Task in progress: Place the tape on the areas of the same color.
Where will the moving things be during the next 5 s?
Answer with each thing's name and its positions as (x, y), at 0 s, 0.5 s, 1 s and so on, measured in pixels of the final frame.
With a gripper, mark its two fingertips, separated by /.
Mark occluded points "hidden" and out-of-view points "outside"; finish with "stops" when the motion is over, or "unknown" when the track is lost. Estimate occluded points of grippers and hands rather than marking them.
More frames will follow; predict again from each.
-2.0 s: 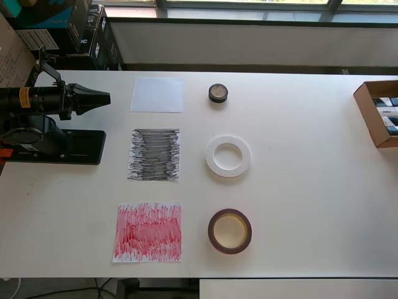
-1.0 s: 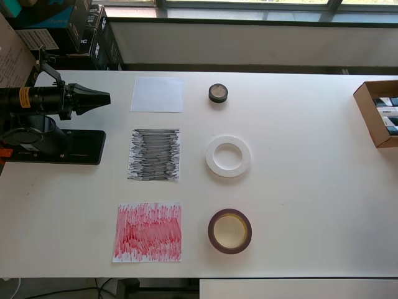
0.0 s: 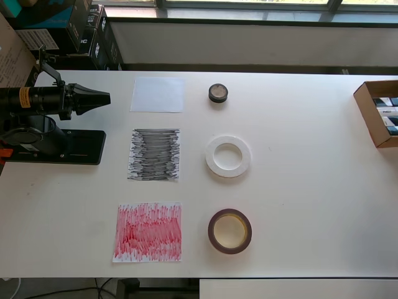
robot's right gripper: (109, 98)/(109, 98) (109, 97)/(109, 97) (95, 53)/(95, 53) outside outside (205, 43)/(206, 44) (206, 63)/(207, 69) (211, 77)/(211, 84) (216, 84)/(215, 92) (217, 91)/(216, 98) (220, 93)/(219, 100)

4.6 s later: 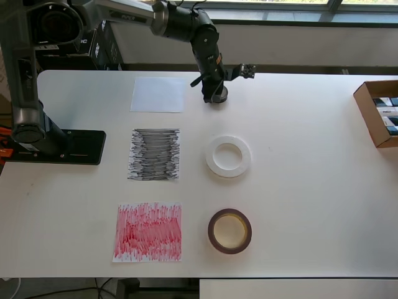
small black tape roll: (218, 93) (218, 93) (218, 94) (219, 95) (220, 94) (211, 103) (183, 130) (148, 153) (151, 148) (154, 147) (157, 148)
robot's right gripper: (219, 91)/(218, 98) (219, 91)/(219, 98) (217, 95)/(217, 102) (218, 99)/(218, 101) (220, 99)/(220, 101) (217, 102)/(217, 104) (178, 137)/(178, 140) (148, 157)/(147, 159) (147, 148)/(147, 150) (158, 153)/(157, 155) (155, 152)/(155, 154)

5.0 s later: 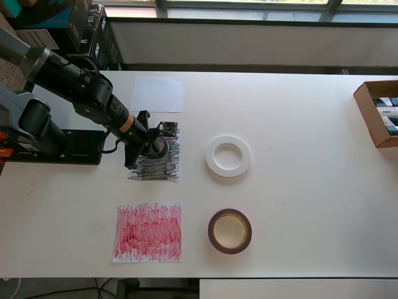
small black tape roll: (157, 148) (157, 155) stops
robot's right gripper: (155, 152)/(155, 154) (155, 150)/(155, 155) (155, 150)/(154, 156) (180, 134)/(179, 141) (223, 132)/(221, 139) (239, 155)/(238, 162) (223, 162)/(221, 169) (223, 161)/(221, 169) (223, 167)/(221, 175) (225, 167)/(222, 177) (226, 164)/(224, 174)

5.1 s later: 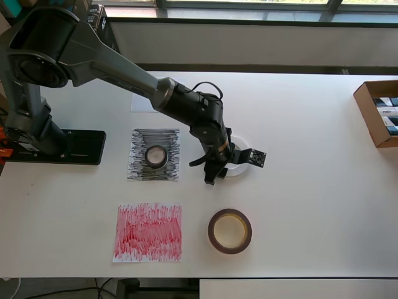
white tape roll: (228, 156) (228, 156) (228, 160) (229, 156) (233, 145) (231, 134) (228, 123) stops
robot's right gripper: (225, 163)/(223, 173) (225, 167)/(223, 175) (224, 171)/(222, 176) (224, 168)/(223, 173) (230, 157)/(229, 163) (234, 104)/(234, 109) (224, 87)/(224, 92) (235, 128)/(234, 133) (233, 144)/(231, 152) (226, 126)/(228, 136) (224, 132)/(224, 142)

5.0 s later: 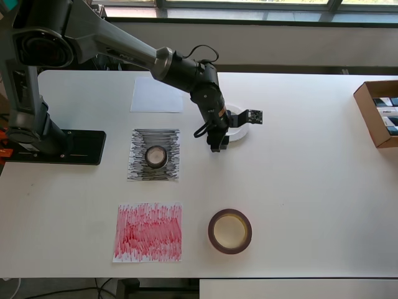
white tape roll: (228, 123) (228, 123) (228, 123) (233, 122) (240, 105) (219, 75) (175, 59) (154, 60) (159, 83) (160, 91) (160, 94)
robot's right gripper: (224, 132)/(224, 142) (224, 131)/(223, 141) (223, 133)/(222, 141) (226, 137)/(225, 142) (242, 122)/(241, 128) (219, 74)/(220, 78) (172, 52)/(175, 55) (159, 67)/(162, 70) (166, 88)/(168, 92) (165, 99)/(167, 102) (165, 99)/(167, 102)

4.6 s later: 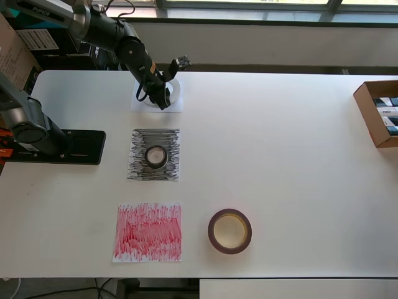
robot's right gripper: (165, 99)/(167, 102) (165, 98)/(167, 103) (164, 98)/(167, 104) (198, 85)/(200, 91) (220, 139)/(219, 149) (182, 227)/(176, 237) (193, 249)/(186, 259) (219, 247)/(212, 256) (220, 246)/(213, 255) (229, 231)/(222, 239) (223, 239)/(216, 246)

